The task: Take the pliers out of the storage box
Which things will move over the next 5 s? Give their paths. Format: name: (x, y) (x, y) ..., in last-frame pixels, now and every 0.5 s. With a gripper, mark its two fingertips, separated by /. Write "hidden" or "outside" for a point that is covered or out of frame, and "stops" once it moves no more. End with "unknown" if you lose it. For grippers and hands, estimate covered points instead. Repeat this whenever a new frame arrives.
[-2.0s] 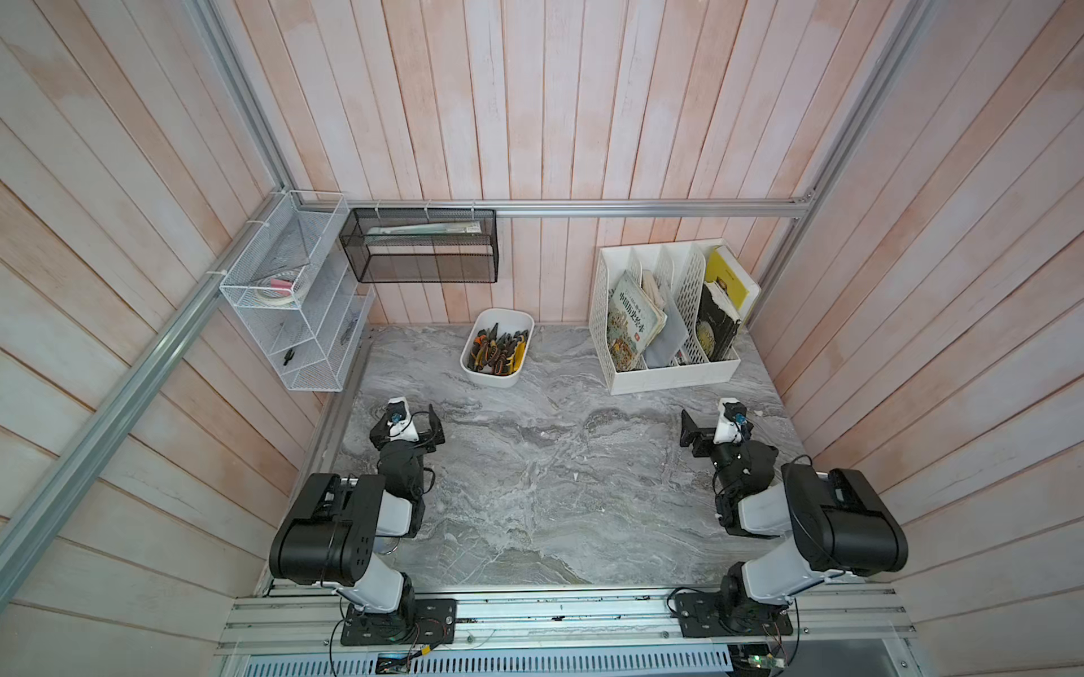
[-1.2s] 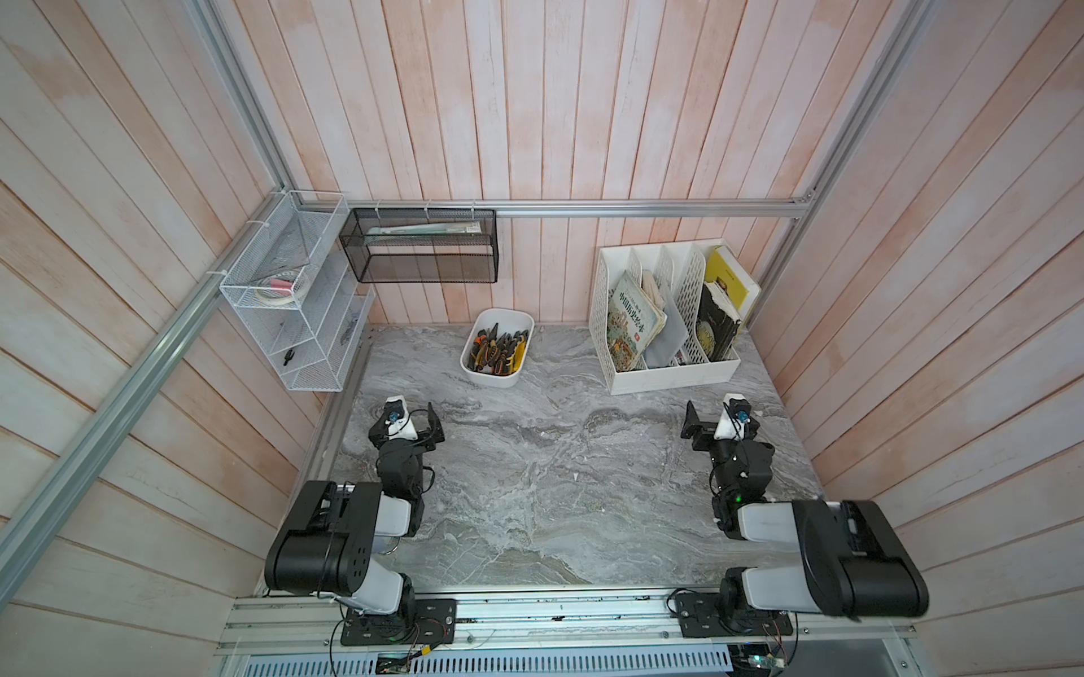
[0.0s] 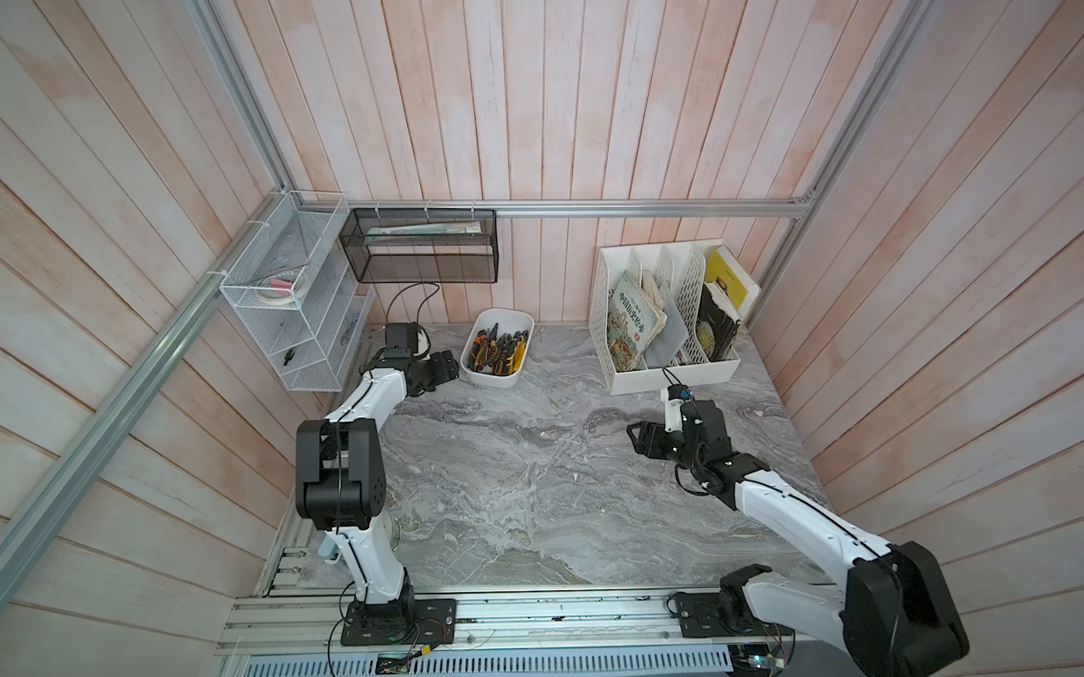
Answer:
white storage box: (498, 347) (498, 347) (498, 347) (500, 346) (499, 355) (498, 398) (496, 456) (491, 479) stops
yellow-handled pliers: (512, 352) (512, 352) (512, 352) (514, 351) (514, 359) (514, 402) (516, 460) (512, 481) stops
yellow-handled pliers: (518, 352) (518, 352) (518, 352) (521, 351) (520, 358) (522, 400) (524, 458) (520, 478) stops
grey and orange needle-nose pliers: (503, 355) (503, 355) (503, 355) (505, 354) (505, 363) (505, 406) (505, 466) (501, 489) stops
grey and orange combination pliers: (479, 350) (479, 350) (479, 350) (482, 349) (481, 359) (479, 405) (475, 467) (469, 490) stops
robot's left gripper: (431, 376)/(458, 365) (446, 355)/(468, 348) (452, 354)/(471, 349) (469, 352)/(472, 351) (470, 355)/(472, 355) (471, 418)/(474, 417) (463, 488)/(465, 487) (447, 512)/(462, 504) (423, 484)/(461, 461) (430, 463)/(474, 455) (429, 461)/(474, 454)
robot's right gripper: (628, 428)/(652, 431) (613, 438)/(637, 438) (609, 440)/(633, 439) (608, 442)/(629, 441) (609, 440)/(630, 438) (611, 444)/(633, 444) (594, 467)/(615, 467) (546, 481)/(569, 480) (518, 492)/(539, 491) (502, 491)/(519, 490) (497, 486)/(513, 487)

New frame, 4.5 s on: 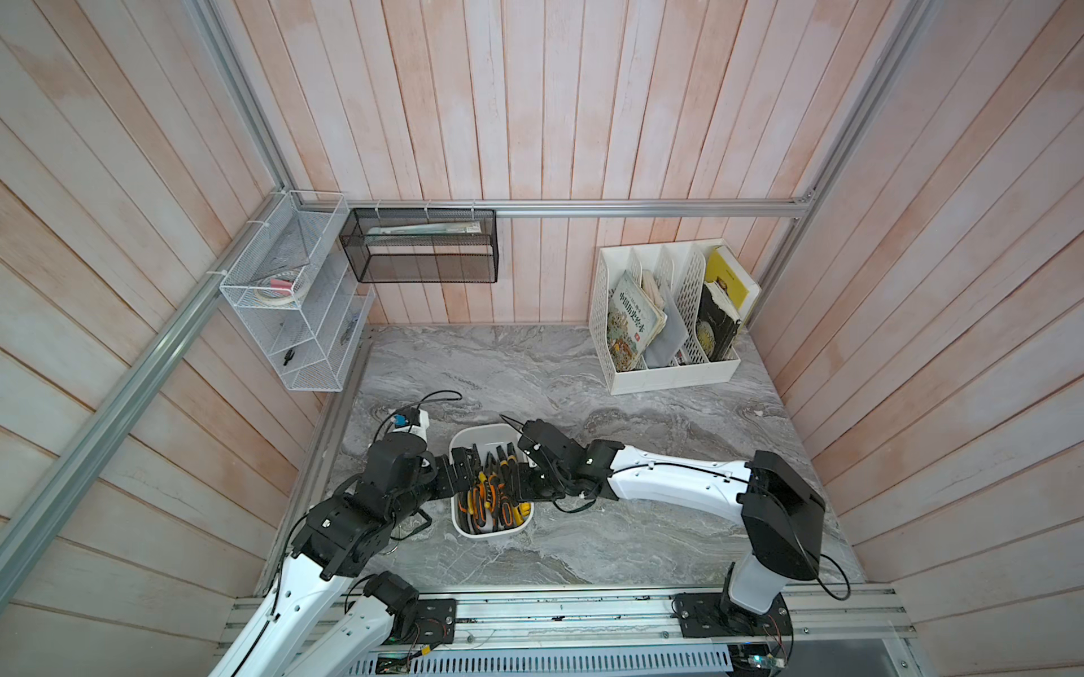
white storage box: (491, 481) (491, 481) (491, 481) (491, 481) (491, 481) (492, 480) (497, 476) (506, 466) stops
yellow-handled pliers: (512, 482) (512, 482) (512, 482) (512, 482) (512, 480) (518, 468) (535, 455) (561, 449) (597, 431) (601, 447) (594, 452)
grey and orange combination pliers: (469, 493) (469, 493) (469, 493) (469, 493) (469, 493) (470, 493) (475, 488) (484, 475) stops
robot's right gripper: (503, 491)/(520, 491) (497, 486)/(512, 487) (507, 491)/(524, 492) (506, 490)/(520, 491) (506, 491)/(517, 492) (509, 489)/(514, 489) (532, 469)/(537, 469) (558, 465)/(562, 465) (593, 443)/(598, 444) (595, 459)/(599, 460) (580, 458)/(601, 463)

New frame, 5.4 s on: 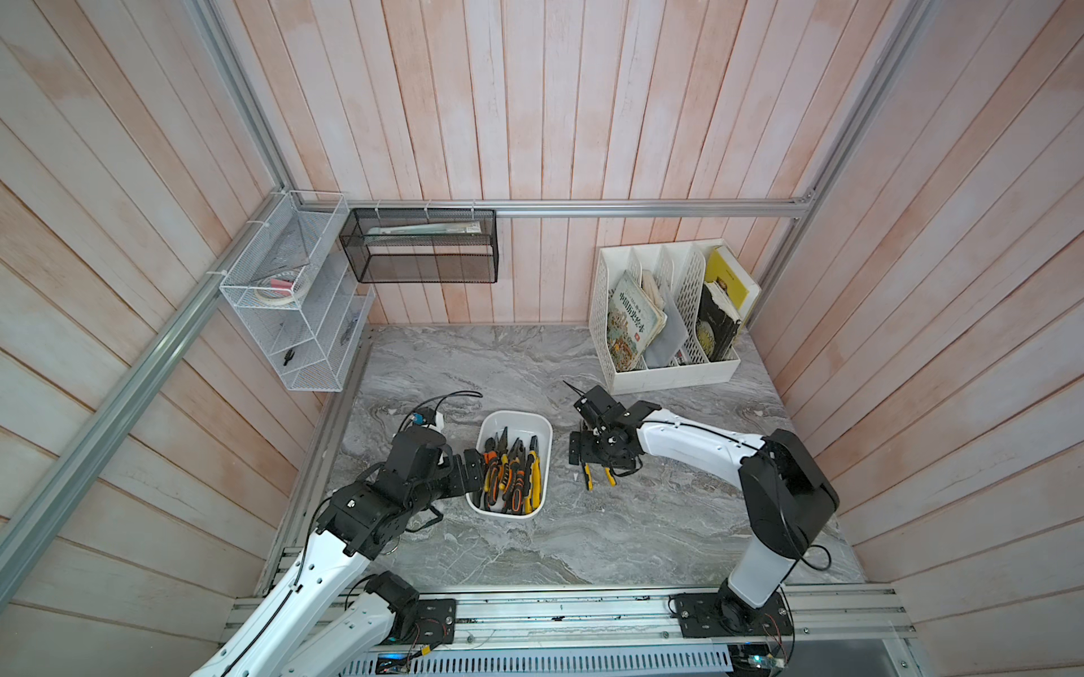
yellow-handled pliers: (534, 472) (534, 472) (534, 472) (534, 472) (534, 472) (534, 472) (533, 471) (532, 469) (532, 454) (593, 418) (642, 454)
robot's right gripper: (573, 457)/(611, 460) (583, 474)/(614, 474) (583, 474)/(613, 476) (556, 440)/(574, 443) (518, 468)/(537, 473) (514, 472)/(532, 479) (517, 478)/(531, 484) (520, 480)/(524, 481) (523, 462)/(527, 463) (580, 434)/(584, 434) (630, 470)/(635, 470)

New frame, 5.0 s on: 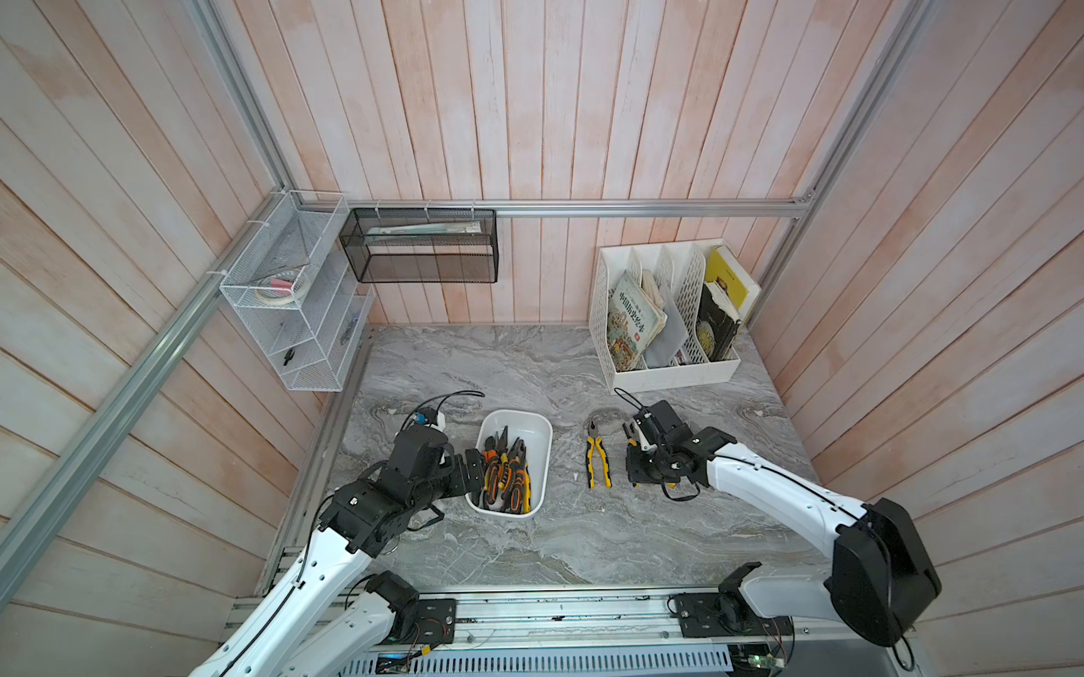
robot's right gripper: (630, 470)/(634, 470) (620, 468)/(631, 467) (620, 442)/(660, 442) (619, 458)/(658, 458) (615, 469)/(652, 468) (621, 469)/(646, 469) (608, 434)/(644, 435) (538, 450)/(562, 452) (507, 486)/(526, 486) (504, 496)/(521, 496) (507, 503)/(517, 503)

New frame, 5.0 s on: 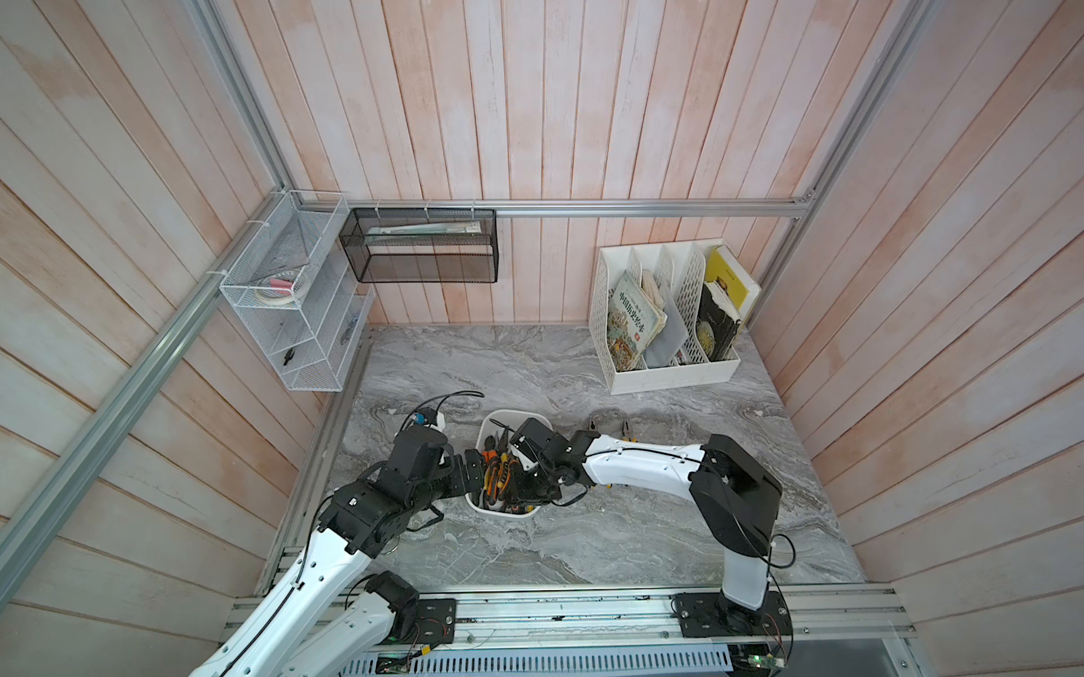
grey and orange needle-nose pliers: (515, 476) (517, 455) (540, 435) (559, 449) (557, 450) (565, 453) (559, 460) stops
robot's right gripper: (507, 503)/(517, 503) (510, 481)/(517, 481) (531, 458)/(537, 458) (547, 469)/(552, 470) (544, 467)/(549, 469) (551, 468)/(556, 470) (550, 468)/(561, 472) (556, 452)/(577, 457) (549, 444)/(572, 446) (547, 443)/(564, 443) (554, 446)/(561, 446)

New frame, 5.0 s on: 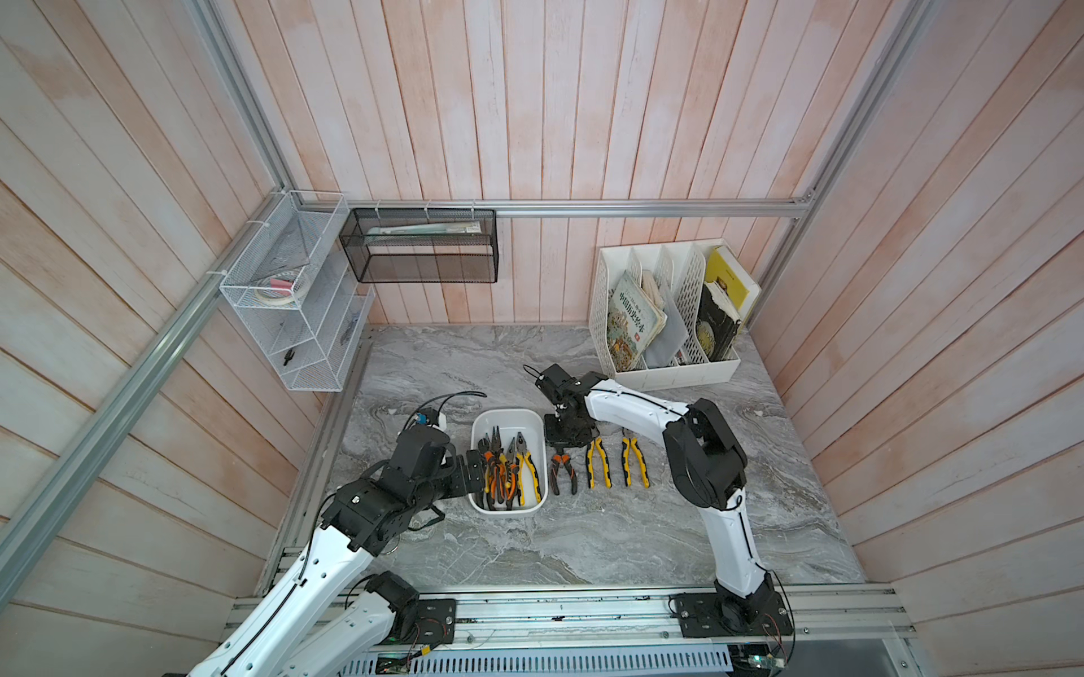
grey and orange combination pliers: (490, 472) (490, 472) (490, 472) (490, 472) (490, 472) (490, 471) (497, 450) (554, 483) (575, 534) (569, 538) (568, 538)
robot's left gripper: (440, 468)/(485, 462) (440, 468)/(485, 462) (435, 468)/(480, 460) (399, 491)/(441, 472) (403, 506)/(446, 487) (400, 516)/(443, 496) (406, 510)/(449, 490) (427, 490)/(473, 475) (440, 480)/(484, 467) (431, 474)/(475, 463) (431, 473)/(476, 463)
robot's right gripper: (554, 446)/(561, 446) (547, 426)/(567, 427) (509, 450)/(528, 449) (480, 461)/(499, 459) (482, 476)/(500, 472) (488, 475)/(494, 474) (497, 454)/(503, 453) (568, 494)/(574, 493) (581, 540)/(587, 539) (575, 543)/(580, 542) (572, 543)/(578, 541)

